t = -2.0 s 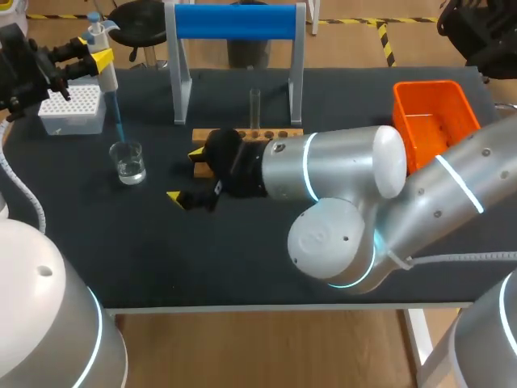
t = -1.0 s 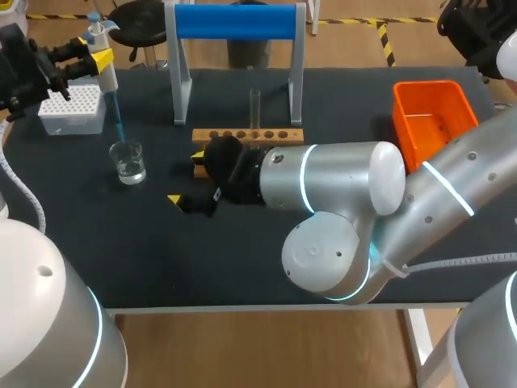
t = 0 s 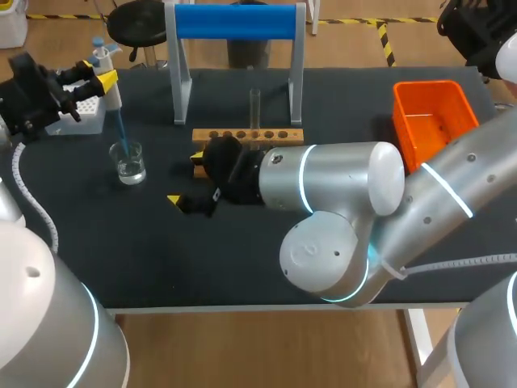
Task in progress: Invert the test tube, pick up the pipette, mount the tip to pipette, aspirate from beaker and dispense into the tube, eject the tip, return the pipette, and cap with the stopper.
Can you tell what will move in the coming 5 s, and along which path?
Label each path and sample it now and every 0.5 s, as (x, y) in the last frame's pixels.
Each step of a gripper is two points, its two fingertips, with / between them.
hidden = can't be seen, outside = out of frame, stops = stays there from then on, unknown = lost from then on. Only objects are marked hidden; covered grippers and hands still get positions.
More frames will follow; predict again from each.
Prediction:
white pipette with blue tip: (111, 97) (114, 101) (113, 106) (114, 109) stops
robot's left gripper: (109, 64)/(115, 72) (111, 69)/(117, 76) (109, 74)/(115, 81) (111, 78)/(117, 84) stops
robot's right gripper: (169, 197)/(189, 163) (169, 197)/(189, 163) (169, 197)/(189, 163) (168, 197)/(188, 163) (168, 198)/(188, 163) (168, 198)/(188, 163) (157, 191)/(176, 153) (153, 153)/(173, 114) (148, 128)/(163, 88) (134, 101)/(139, 71) (126, 73)/(126, 70)

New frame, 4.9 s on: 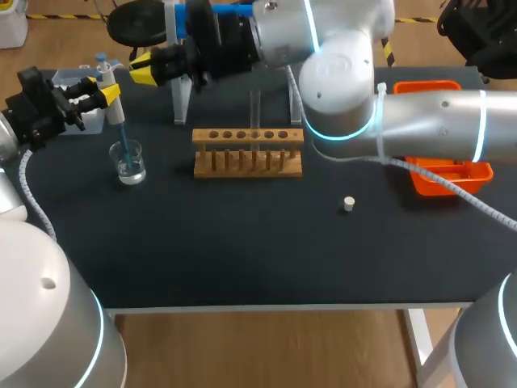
robot's right gripper: (130, 78)/(130, 71) (115, 62)/(115, 62) (104, 52)/(104, 52) (95, 52)/(95, 52) (92, 50)/(92, 50) (90, 50)/(90, 50) (88, 49)/(88, 49) (88, 51)/(88, 51) (87, 53)/(87, 53) (91, 61)/(91, 61) (92, 68)/(92, 68)

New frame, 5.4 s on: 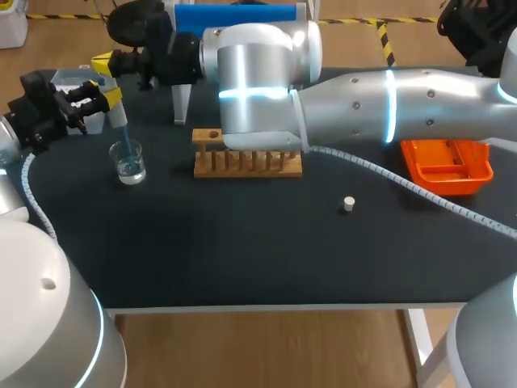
robot's right gripper: (91, 65)/(91, 65) (86, 42)/(86, 42) (103, 44)/(112, 25) (156, 51)/(166, 15) (231, 65)/(234, 30) (284, 82)/(281, 49) (279, 100)/(275, 71) (271, 119)/(269, 90) (262, 124)/(262, 95) (253, 123)/(255, 94) (244, 123)/(247, 93)

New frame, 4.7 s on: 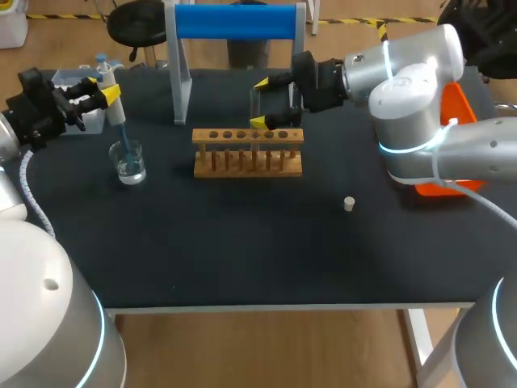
white pipette with blue tip: (115, 112) (115, 112) (115, 112) (115, 112) (115, 112) (115, 112) (115, 112) (114, 107) (113, 100) (114, 77) (134, 49)
robot's left gripper: (112, 80)/(117, 86) (112, 80)/(117, 86) (112, 80)/(117, 86) (112, 80)/(117, 86) (112, 80)/(117, 86) (112, 80)/(117, 86) (112, 80)/(117, 86) (112, 80)/(117, 86) (110, 69)/(116, 76) (108, 44)/(115, 52) (134, 8)/(141, 15)
robot's right gripper: (249, 122)/(252, 93) (241, 124)/(245, 94) (237, 126)/(240, 95) stops

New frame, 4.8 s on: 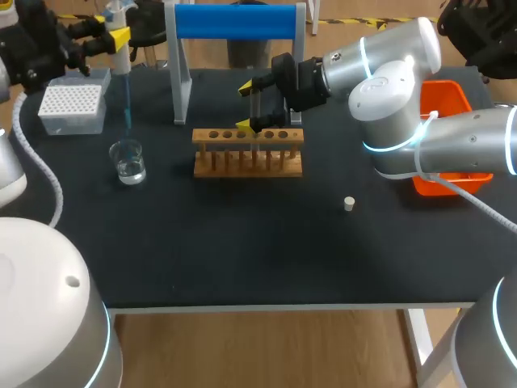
white pipette with blue tip: (120, 61) (155, 32) (183, 9) (215, 2) (230, 1) (239, 2) (246, 2) (252, 2) stops
robot's left gripper: (120, 23)/(127, 30) outside outside outside outside outside outside outside stops

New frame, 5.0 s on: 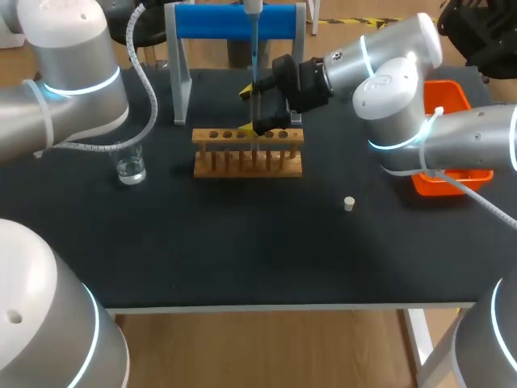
white pipette with blue tip: (253, 2) (254, 6) (254, 10) (254, 13) (254, 14) (254, 14) (254, 11) (254, 10) (254, 12) (254, 16) (254, 19)

